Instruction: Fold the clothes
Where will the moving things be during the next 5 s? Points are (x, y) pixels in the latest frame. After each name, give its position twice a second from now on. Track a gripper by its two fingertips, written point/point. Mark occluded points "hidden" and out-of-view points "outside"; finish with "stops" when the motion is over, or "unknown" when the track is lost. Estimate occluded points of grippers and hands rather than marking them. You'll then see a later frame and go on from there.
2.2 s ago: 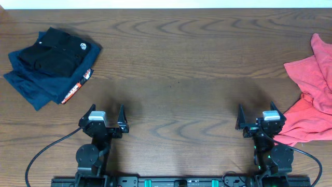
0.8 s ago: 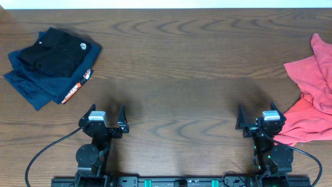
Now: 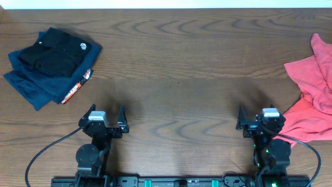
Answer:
red soccer t-shirt: (314, 99) (314, 99) (314, 99) (314, 99) (313, 101) (284, 91) (258, 85) (258, 85) (244, 88) (224, 94) (224, 94)
robot's left gripper: (97, 105)/(123, 106) (98, 113)/(124, 112) (105, 109)/(130, 108) (107, 110)/(132, 109) (109, 109)/(130, 108) (114, 93)/(124, 92) (117, 88)/(136, 88) (160, 92)/(176, 95) (159, 107)/(160, 107) (130, 74)/(151, 73) (165, 74)/(186, 81)
robot's right gripper: (241, 106)/(269, 106) (251, 112)/(280, 118) (261, 119)/(287, 132) (265, 126)/(284, 136) (270, 136)/(270, 136) (196, 94)/(196, 94) (225, 86)/(239, 88) (248, 96)/(271, 103) (261, 107)/(277, 112) (267, 106)/(285, 114) (264, 107)/(282, 115)

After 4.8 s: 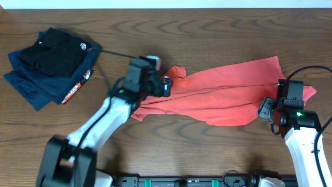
red soccer t-shirt: (224, 94) (224, 94) (222, 94) (218, 95) (217, 95) (216, 95) (218, 90) (217, 94) (215, 97) (217, 101) (219, 102)
robot's left gripper: (153, 78)/(175, 82) (174, 83)/(188, 89) (179, 81)/(180, 81) (175, 85)/(176, 85) (175, 85)/(176, 85) (175, 86)/(176, 86) (173, 85)/(174, 85) (172, 86)/(173, 86) (163, 82)/(180, 89) (163, 83)/(179, 90) (168, 90)/(174, 93)
robot's right gripper: (264, 106)/(283, 114) (263, 107)/(282, 115) (265, 97)/(283, 105) (252, 74)/(270, 81) (246, 52)/(264, 60) (258, 56)/(258, 56) (276, 48)/(276, 48) (287, 60)/(287, 60) (296, 68)/(296, 68) (318, 79)/(318, 79) (315, 80)/(315, 80)

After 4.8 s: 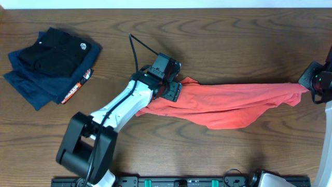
red soccer t-shirt: (219, 102) (219, 102) (228, 91) (234, 82) (231, 84) (230, 85) (230, 85) (219, 78) (210, 56) (207, 54) (204, 75)
robot's left gripper: (164, 86)/(179, 92) (171, 91)/(172, 91) (155, 17)/(155, 17) (134, 8)/(135, 8) (173, 38)/(189, 44) (191, 43)/(205, 54) (194, 52)/(194, 52) (173, 29)/(174, 30) outside outside (129, 89)/(149, 91)
robot's right gripper: (316, 80)/(316, 80) (315, 80)/(315, 80) (329, 37)/(329, 37) (314, 60)/(314, 60) (308, 71)/(308, 71) (306, 74)/(306, 74) (307, 72)/(307, 72) (309, 73)/(309, 73) (323, 33)/(323, 33) outside (327, 92)/(327, 92)

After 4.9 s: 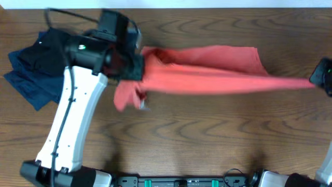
red soccer t-shirt: (202, 73) (211, 83) (219, 94) (225, 101) (223, 90) (221, 84) (222, 104) (222, 104) (222, 104) (222, 104) (218, 95)
robot's left gripper: (130, 77)/(148, 78) (131, 90)/(152, 92) (166, 92)/(183, 98) (183, 115)/(184, 115) (174, 36)/(174, 37) (145, 99)/(160, 102) (153, 99)/(169, 102) (164, 132)/(180, 134) (171, 139)/(186, 141) (171, 139)/(186, 139) (174, 124)/(175, 124)
robot's right gripper: (328, 84)/(328, 84) outside (329, 99)/(329, 99) (328, 99)/(328, 99) (326, 85)/(326, 85) (329, 92)/(329, 92) (331, 96)/(331, 96) stops

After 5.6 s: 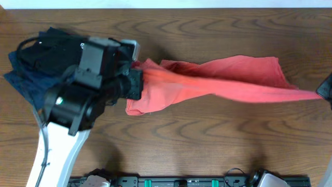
red soccer t-shirt: (213, 82) (205, 94) (220, 57) (225, 55) (228, 59) (229, 85) (229, 91) (229, 91) (227, 92) (213, 96) (197, 97)
robot's left gripper: (141, 77)/(141, 77) (128, 59)/(129, 59) outside outside (127, 87)/(127, 87) (138, 130)/(138, 130) (134, 90)/(159, 96) (157, 62)/(177, 70) (164, 82)/(165, 83) (121, 98)/(122, 98) (111, 73)/(132, 65)
robot's right gripper: outside outside (327, 25)/(327, 25) outside (326, 97)/(326, 97) (328, 125)/(328, 125) (321, 117)/(329, 123) (289, 97)/(295, 100) (275, 103)/(280, 106) (280, 114)/(284, 116) (280, 115)/(286, 120)

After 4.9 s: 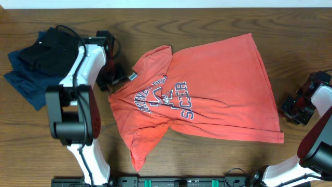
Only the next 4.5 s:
red soccer t-shirt: (197, 97) (197, 97) (197, 97) (197, 97) (196, 97) (195, 97) (195, 97) (197, 96) (201, 96) (205, 95)
robot's left gripper: (110, 88)/(125, 82) (133, 43)/(155, 43) (142, 56)/(153, 56) (148, 59)/(151, 60) (137, 62)/(137, 62) (125, 71)/(126, 71) (116, 76)/(116, 75) (118, 53)/(118, 52) (116, 46)/(130, 43) (106, 92)/(121, 90)
robot's right gripper: (282, 116)/(287, 120) (283, 103)/(292, 109) (279, 100)/(288, 105) (279, 100)/(287, 105) (273, 79)/(278, 81) (227, 43)/(234, 42) (223, 54)/(231, 53) (266, 59)/(274, 61) (266, 67)/(282, 71) (269, 89)/(290, 99)

